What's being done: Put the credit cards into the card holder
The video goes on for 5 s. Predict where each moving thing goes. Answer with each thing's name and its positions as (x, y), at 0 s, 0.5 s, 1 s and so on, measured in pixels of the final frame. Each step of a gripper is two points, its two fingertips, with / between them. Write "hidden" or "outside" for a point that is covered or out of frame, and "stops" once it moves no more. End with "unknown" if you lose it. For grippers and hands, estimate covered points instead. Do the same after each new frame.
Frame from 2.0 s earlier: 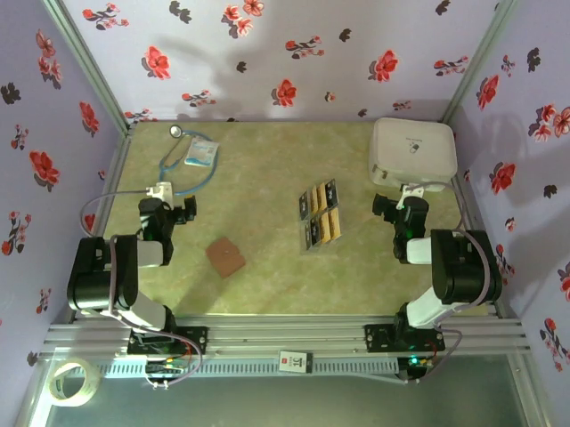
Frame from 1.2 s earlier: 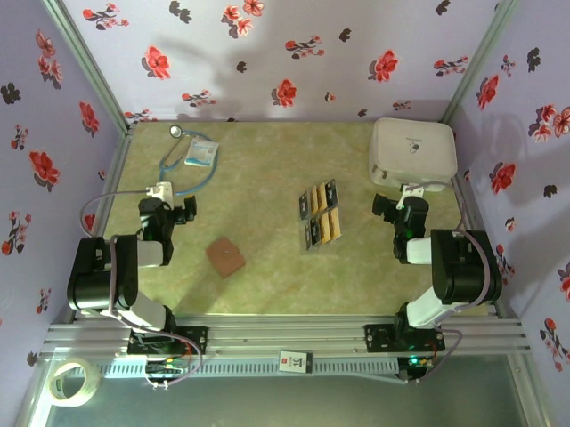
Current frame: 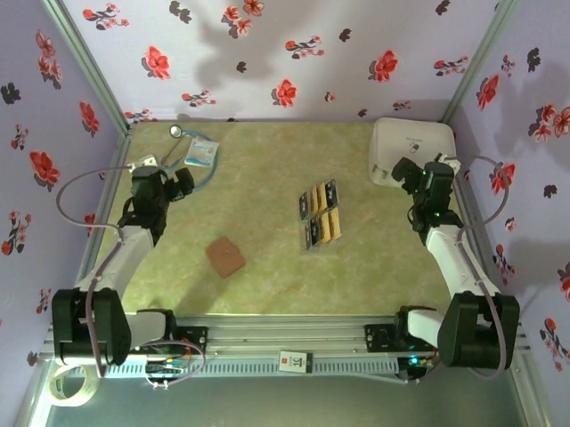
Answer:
brown leather card holder: (225, 257) (227, 257) (229, 256) (232, 256) (241, 254) (248, 252) (255, 250) (256, 248) (256, 248) (255, 248) (253, 241)
robot's left gripper: (152, 185)/(182, 173) (186, 237)/(214, 222) (205, 266)/(231, 251) (220, 258)/(245, 244) (227, 248)/(251, 234) (224, 259)/(248, 246) (245, 254)/(268, 243) (222, 244)/(248, 232) (224, 244)/(251, 234) stops
robot's right gripper: (406, 164)/(432, 183) (310, 210)/(337, 210) (284, 235)/(310, 232) (284, 234)/(310, 231) (278, 241)/(300, 239) (279, 239)/(301, 238) (284, 236)/(306, 236) (279, 246)/(296, 248) (270, 249)/(282, 252) (264, 249)/(273, 252) (262, 251)/(265, 252)

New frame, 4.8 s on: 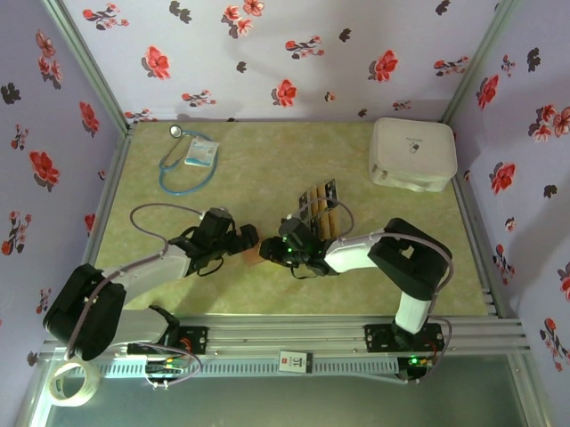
brown leather card holder: (253, 248) (253, 230) (254, 212) (250, 198) (244, 192) (243, 193) (243, 197) (248, 199) (253, 201) stops
robot's left gripper: (226, 244)/(253, 234) (223, 243)/(249, 232) (215, 207)/(235, 190) (228, 193)/(240, 174) (233, 180)/(239, 168) (235, 179)/(237, 172) (236, 180)/(237, 178) (239, 189)/(240, 187) (253, 181)/(255, 180) (253, 189)/(254, 187) (250, 186)/(251, 185)
robot's right gripper: (262, 250)/(269, 253) (263, 248)/(263, 248) (270, 213)/(270, 213) (262, 198)/(262, 198) (256, 196)/(256, 196) (258, 199)/(258, 199) (262, 199)/(267, 204) (268, 185)/(284, 192) (262, 191)/(286, 190) (262, 197)/(286, 193) (257, 201)/(281, 196)

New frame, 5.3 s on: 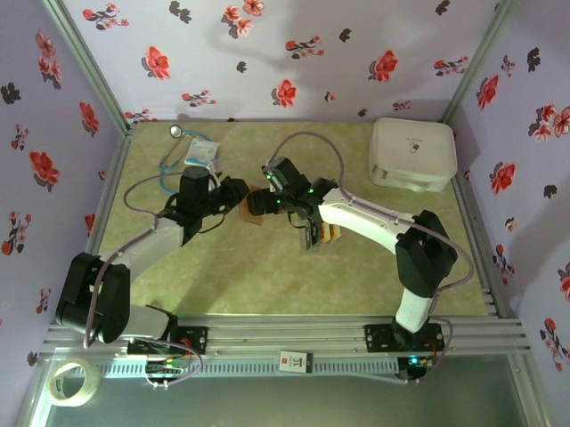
brown leather card holder: (253, 205) (252, 204) (252, 204) (251, 205) (250, 205) (250, 207) (251, 209) (251, 210) (254, 220) (262, 226) (262, 230)
robot's left gripper: (249, 188)/(250, 186) (249, 186)/(250, 185) (247, 187)/(248, 186) (245, 187)/(246, 186) (244, 188)/(246, 187) (245, 190)/(246, 189) (245, 194)/(246, 193) (246, 193)/(247, 192) (247, 208)/(249, 206) (245, 214)/(253, 206) (232, 216)/(241, 206)
robot's right gripper: (254, 203)/(276, 199) (281, 202)/(301, 200) (282, 200)/(301, 199) (267, 193)/(286, 192) (250, 201)/(269, 199) (284, 207)/(299, 207) (274, 196)/(290, 198) (272, 206)/(278, 207) (273, 210)/(273, 210) (271, 209)/(271, 209) (262, 209)/(262, 209)

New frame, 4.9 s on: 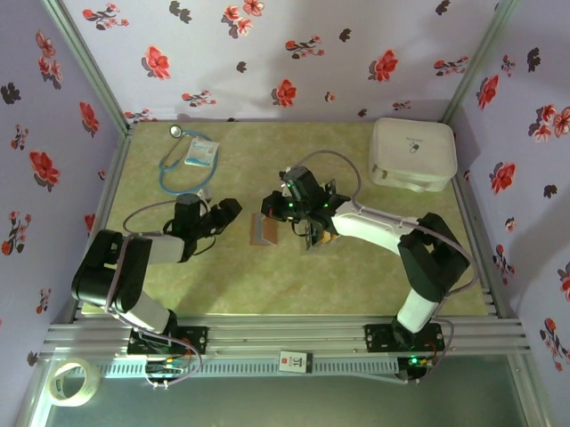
robot's left gripper: (232, 215)/(241, 205) (228, 222)/(240, 212) (233, 229)/(249, 223) (233, 228)/(250, 223) (235, 226)/(252, 221) (237, 212)/(246, 206) (241, 209)/(246, 206) (244, 207)/(244, 207) (244, 202)/(244, 202) (236, 210)/(247, 204) (239, 209)/(247, 205)
robot's right gripper: (263, 208)/(263, 208) (262, 205)/(262, 205) (280, 206)/(280, 206) (297, 216)/(297, 216) (294, 219)/(294, 219) (292, 222)/(292, 222) (292, 223)/(292, 223) (291, 222)/(291, 222) (283, 221)/(283, 221) stops

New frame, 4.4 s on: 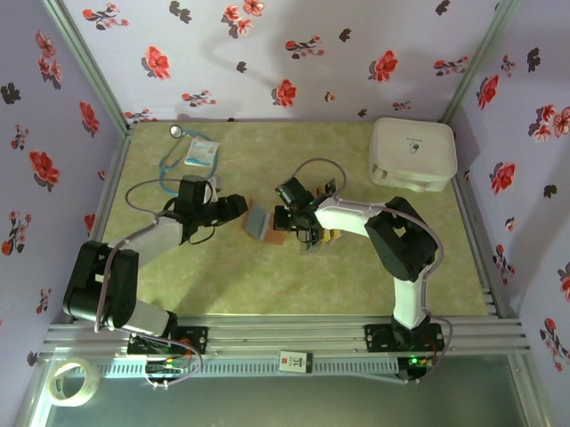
brown leather card holder: (265, 223) (264, 223) (262, 222) (261, 222) (254, 232) (252, 235) (249, 235) (256, 238) (256, 237) (255, 236) (250, 236)
robot's left gripper: (235, 211)/(247, 205) (238, 209)/(247, 205) (243, 209)/(246, 208) (240, 207)/(240, 207) (235, 214)/(235, 214) (236, 216)/(236, 216) (235, 212)/(235, 212) (243, 215)/(243, 215) (236, 221)/(236, 221) (234, 221)/(234, 221) (216, 231)/(231, 229)
robot's right gripper: (281, 222)/(281, 222) (281, 222)/(281, 222) (281, 223)/(281, 223) (280, 223)/(280, 223) (278, 214)/(290, 215) (264, 221)/(281, 220) (277, 231)/(289, 230) (283, 227)/(293, 226) (275, 218)/(282, 218) (263, 232)/(266, 232) (268, 234)/(270, 234)

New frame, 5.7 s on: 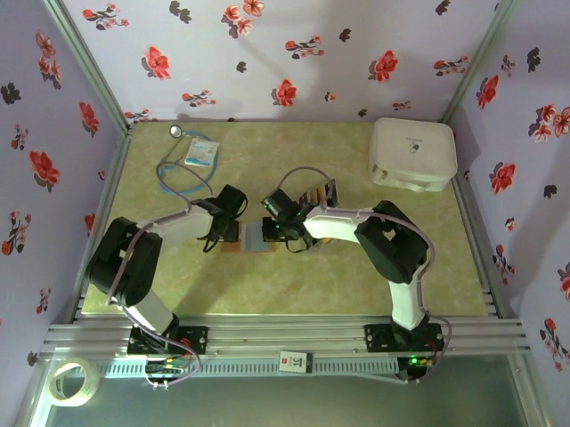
robot's left gripper: (209, 232)/(229, 233) (225, 213)/(248, 211) (233, 236)/(249, 231) (235, 236)/(249, 232) (234, 236)/(249, 232) (235, 235)/(247, 233) (234, 235)/(246, 233) (234, 235)/(246, 233) (236, 231)/(249, 227) (235, 244)/(247, 240) (234, 241)/(249, 238)
robot's right gripper: (268, 234)/(270, 234) (268, 233)/(270, 233) (272, 230)/(275, 230) (273, 226)/(276, 226) (277, 222)/(282, 222) (266, 220)/(270, 220) (263, 223)/(269, 223) (263, 226)/(269, 227) (263, 226)/(269, 227) (262, 227)/(268, 227) (258, 226)/(264, 227)

